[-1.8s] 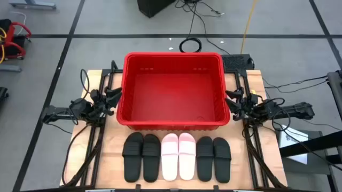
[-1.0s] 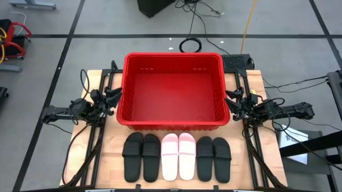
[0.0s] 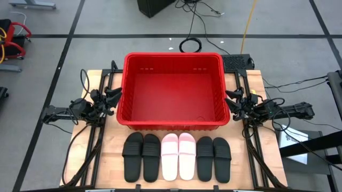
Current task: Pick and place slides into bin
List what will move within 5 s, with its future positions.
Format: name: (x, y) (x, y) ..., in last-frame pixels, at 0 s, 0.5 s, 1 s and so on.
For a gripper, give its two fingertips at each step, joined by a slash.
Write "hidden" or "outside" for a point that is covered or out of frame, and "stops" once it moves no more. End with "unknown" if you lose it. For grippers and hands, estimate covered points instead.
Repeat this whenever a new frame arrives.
robot's left gripper: (121, 89)/(121, 93) (121, 89)/(121, 93) (121, 89)/(121, 93) (121, 89)/(121, 93) (122, 89)/(121, 93) (118, 86)/(116, 89) (109, 84)/(104, 86) (77, 66)/(70, 73) (76, 52)/(67, 62) (65, 48)/(54, 61) (65, 48)/(55, 61)
robot's right gripper: (223, 100)/(223, 93) (223, 100)/(223, 93) (223, 100)/(223, 93) (225, 98)/(225, 92) (233, 94)/(231, 89) (236, 93)/(232, 88) (250, 90)/(244, 85) (290, 84)/(282, 74) (303, 81)/(292, 66) (318, 84)/(302, 67) (318, 126)/(295, 110)

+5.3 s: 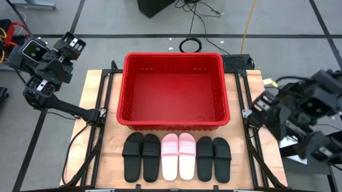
black slide sandal: (222, 159) (222, 159) (222, 159) (222, 159) (222, 159) (222, 159) (222, 159) (222, 159) (222, 160) (225, 162) (230, 163)
robot's left gripper: (65, 48)/(55, 61) (66, 49)/(56, 61) (67, 49)/(56, 61) (76, 53)/(66, 64) (77, 52)/(66, 63) (77, 52)/(67, 63) (79, 53)/(69, 64) (79, 53)/(69, 64) (79, 52)/(70, 64) stops
robot's right gripper: (309, 158)/(284, 141) (265, 179)/(249, 161) (235, 189)/(229, 175) (231, 187)/(230, 175) (225, 172)/(228, 163) (221, 166)/(224, 158) (220, 156)/(224, 149) (221, 155)/(225, 149) (222, 153)/(222, 153) (226, 152)/(226, 151) (229, 152)/(229, 152)

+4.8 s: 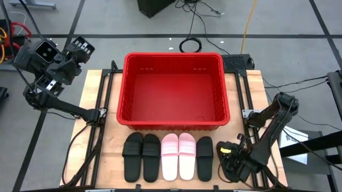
black slide sandal: (228, 162) (232, 163) (230, 160) (232, 126) (225, 80) (208, 58) (200, 62) (200, 73) (201, 84) (205, 87) (206, 87)
robot's left gripper: (81, 51)/(71, 62) (81, 51)/(71, 62) (81, 49)/(71, 59) (81, 48)/(71, 58) (81, 48)/(71, 58) (83, 49)/(73, 59) (84, 49)/(74, 60) (84, 50)/(75, 60) (84, 50)/(75, 60) (85, 47)/(77, 57) (90, 48)/(82, 58)
robot's right gripper: (229, 150)/(229, 150) (224, 153)/(224, 153) (215, 154)/(215, 154) (227, 109)/(227, 109) (232, 61)/(232, 60) (215, 35)/(216, 35) (202, 52)/(202, 52) (202, 64)/(202, 64) (202, 74)/(202, 74) stops

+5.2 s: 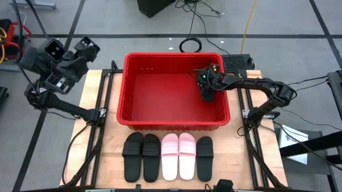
robot's left gripper: (91, 48)/(83, 58) (91, 48)/(82, 58) (90, 49)/(81, 59) (90, 49)/(81, 59) (88, 52)/(79, 62) (86, 52)/(77, 63) (87, 52)/(77, 62) (87, 52)/(77, 62) (84, 52)/(74, 62) (81, 51)/(71, 61) (77, 53)/(67, 63)
robot's right gripper: (205, 75)/(205, 75) (205, 76)/(205, 76) (204, 79)/(205, 78) (206, 80)/(208, 76) (205, 83)/(207, 77) (204, 84)/(207, 77) (200, 81)/(205, 76) (202, 70)/(204, 66) (249, 81)/(239, 73) (241, 115)/(232, 103) (210, 139)/(207, 127)

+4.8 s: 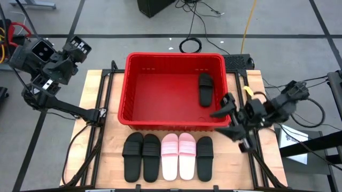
black slide sandal: (205, 158) (205, 158) (205, 158) (205, 158) (205, 158) (205, 158) (205, 158) (207, 160) (209, 149) (210, 134) (212, 120)
robot's left gripper: (77, 51)/(68, 62) (71, 52)/(62, 63) (79, 57)/(71, 67) (81, 58)/(73, 68) (83, 59)/(74, 69) (83, 59)/(74, 69) (85, 60)/(77, 70) (86, 60)/(78, 70) (86, 60)/(77, 70) (87, 54)/(80, 63) (88, 50)/(82, 59)
robot's right gripper: (216, 128)/(211, 116) (201, 155)/(201, 145) (200, 168)/(202, 160) (203, 160)/(205, 153) (204, 159)/(207, 151) (208, 153)/(210, 146) (206, 149)/(207, 147) (208, 150)/(208, 150) (212, 148)/(212, 148) (210, 141)/(210, 141) (203, 106)/(203, 106)

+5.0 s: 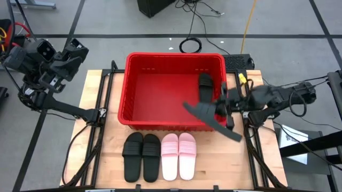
black slide sandal: (206, 90) (206, 90) (206, 90) (206, 90) (206, 89) (207, 89) (209, 89) (210, 89) (212, 89) (215, 90) (218, 90)
black slide sandal: (212, 120) (201, 96) (197, 93) (202, 101) (205, 104) (208, 103) (211, 103) (214, 103) (217, 104) (219, 105) (222, 106)
red plastic bin: (175, 91) (175, 91) (175, 91) (175, 91) (176, 91) (178, 92) (180, 92) (183, 93) (185, 93) (188, 94) (190, 94)
robot's right gripper: (203, 106)/(203, 106) (200, 73)/(200, 73) (198, 79)/(198, 79) (204, 90)/(204, 90) (209, 94)/(209, 94) (210, 92)/(210, 91) (213, 92)/(213, 92) (217, 94)/(218, 92) (218, 96)/(220, 91) (223, 97)/(225, 90) (224, 104)/(226, 97)

